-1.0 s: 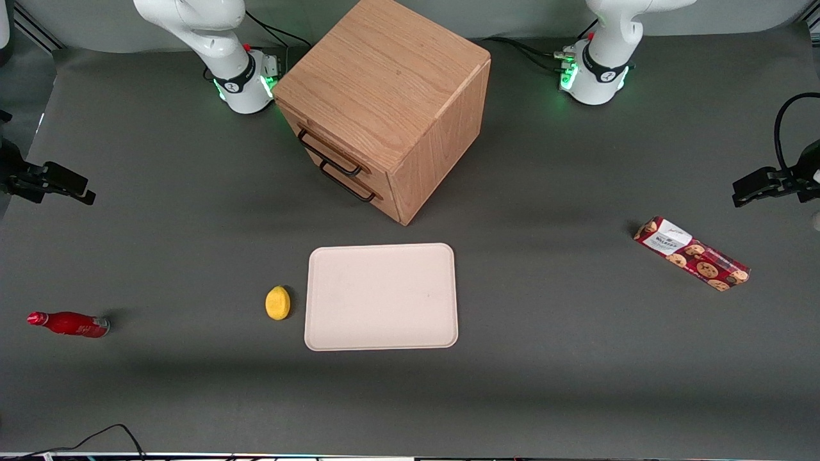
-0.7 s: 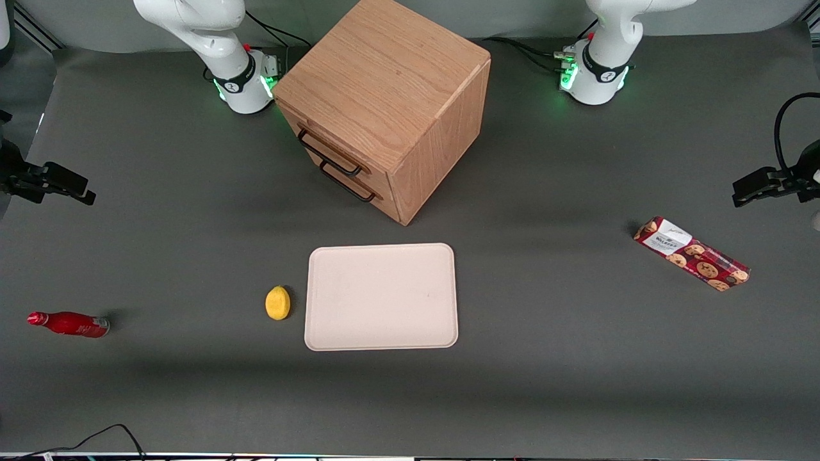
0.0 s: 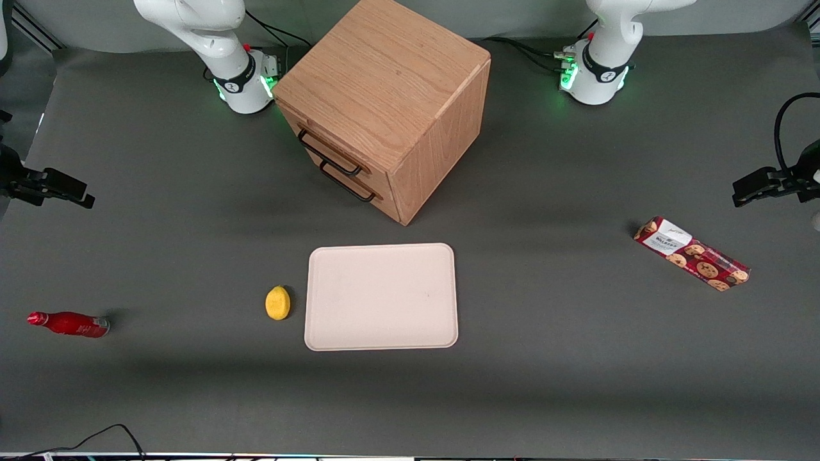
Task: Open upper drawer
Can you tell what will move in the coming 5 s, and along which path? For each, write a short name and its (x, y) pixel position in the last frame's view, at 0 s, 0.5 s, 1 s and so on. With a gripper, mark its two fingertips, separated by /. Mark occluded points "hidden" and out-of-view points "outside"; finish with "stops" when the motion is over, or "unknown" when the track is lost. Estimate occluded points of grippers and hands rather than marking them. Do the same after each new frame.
upper wooden drawer with black handle: (377, 106) (377, 106) (377, 106) (377, 106) (377, 106) (377, 106) (377, 106) (377, 106) (377, 106) (373, 111) (362, 123)
gripper: (46, 202)/(92, 204) (91, 194)/(137, 181) (179, 189)/(219, 164) (254, 187)/(287, 158) (284, 181)/(314, 152) (295, 179)/(322, 150) (299, 182)/(325, 153) (304, 184)/(330, 155) (306, 188)/(332, 160) (303, 193)/(329, 166) (291, 205)/(318, 178)

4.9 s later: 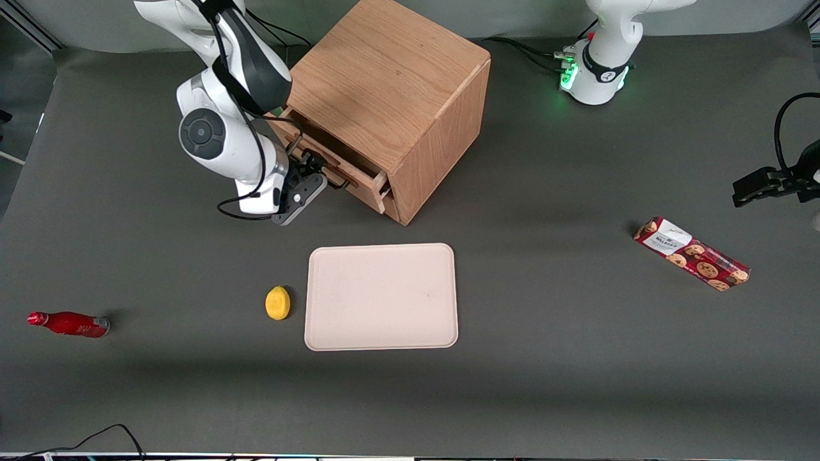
upper wooden drawer with black handle: (365, 119) (352, 135) (341, 147) (329, 159) (318, 172) (314, 178) (309, 183) (305, 187) stops
gripper: (295, 202)/(322, 175) (277, 215)/(306, 189) (261, 227)/(292, 202) (247, 240)/(279, 216) (236, 251)/(269, 228) (229, 257)/(262, 234) (224, 261)/(257, 238) (219, 266)/(253, 244) (215, 270)/(249, 247) (184, 264)/(223, 240) (87, 211)/(136, 201)

